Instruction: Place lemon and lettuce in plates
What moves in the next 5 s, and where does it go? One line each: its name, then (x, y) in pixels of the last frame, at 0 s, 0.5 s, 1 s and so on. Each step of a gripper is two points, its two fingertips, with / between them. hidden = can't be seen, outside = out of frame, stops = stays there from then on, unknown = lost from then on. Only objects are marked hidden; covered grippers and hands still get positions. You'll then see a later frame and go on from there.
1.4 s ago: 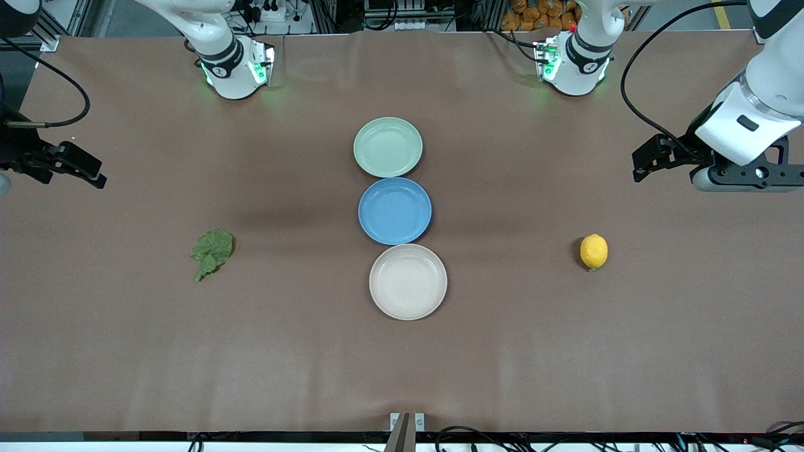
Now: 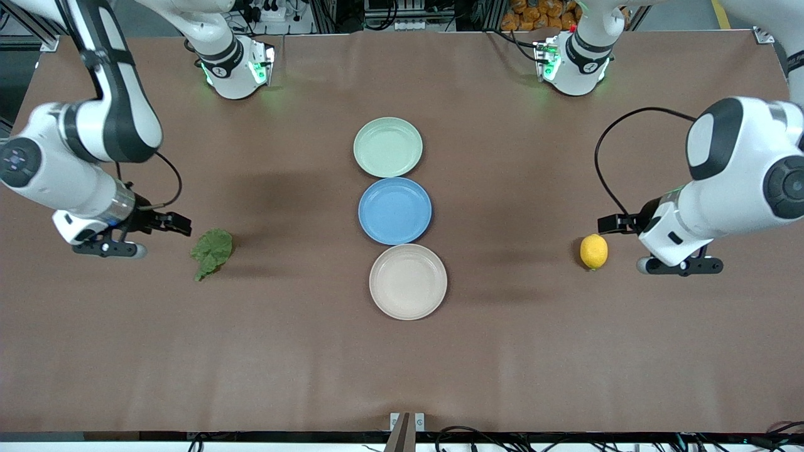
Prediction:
green lettuce leaf: (212, 254) (212, 254) (213, 253) (249, 235) (285, 216) (321, 198) (367, 157) (381, 146) stops
yellow lemon: (593, 251) (593, 251) (593, 251) (593, 251) (593, 251) (593, 251) (591, 252) (592, 259) (568, 262) (525, 258) hidden
robot's left gripper: (602, 229)/(645, 229) (593, 239)/(633, 237) (593, 242)/(630, 237) (599, 240)/(635, 239) (588, 235)/(623, 237) (578, 239)/(612, 243) (576, 244)/(605, 248) (580, 250)/(605, 254) (555, 264)/(581, 262) (507, 260)/(531, 253) (453, 260)/(476, 250)
robot's right gripper: (151, 230)/(187, 232) (183, 255)/(214, 257) (196, 259)/(216, 261) (209, 259)/(210, 259) (242, 244)/(243, 244) (315, 211)/(316, 211) (369, 169)/(370, 169) (383, 145)/(384, 145) (380, 146)/(386, 149) (377, 131)/(406, 142) (354, 115)/(392, 128)

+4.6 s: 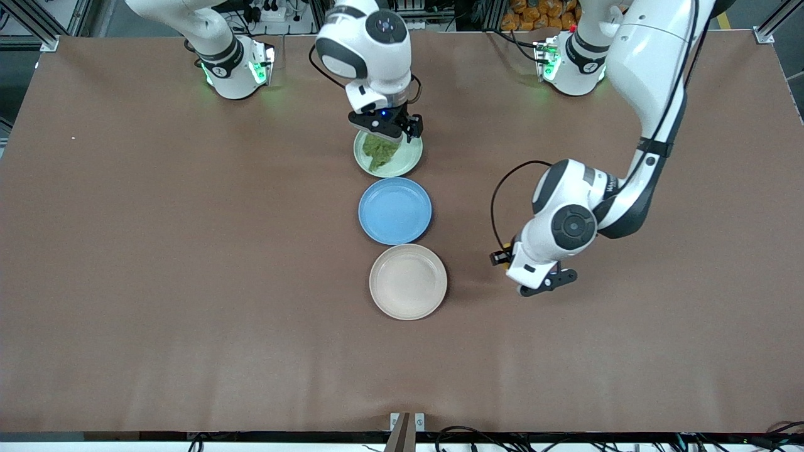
yellow lemon: (516, 257) hidden (423, 263) (421, 277) (426, 271) stops
robot's left gripper: (499, 260)/(523, 252) (443, 260)/(465, 250) (402, 263)/(423, 254) (400, 271)/(428, 261) (435, 288)/(464, 272) (530, 296)/(562, 276) (558, 281)/(592, 262) (622, 226)/(665, 214) (631, 190)/(676, 179) (659, 163)/(711, 162) (662, 158)/(715, 158)
robot's right gripper: (376, 128)/(408, 140) (348, 112)/(387, 125) (286, 123)/(331, 135) (188, 149)/(236, 159) (99, 170)/(146, 181) (56, 176)/(106, 183) (56, 178)/(105, 183) (61, 178)/(110, 183) (67, 181)/(115, 185) (74, 186)/(122, 189) (76, 185)/(124, 188)

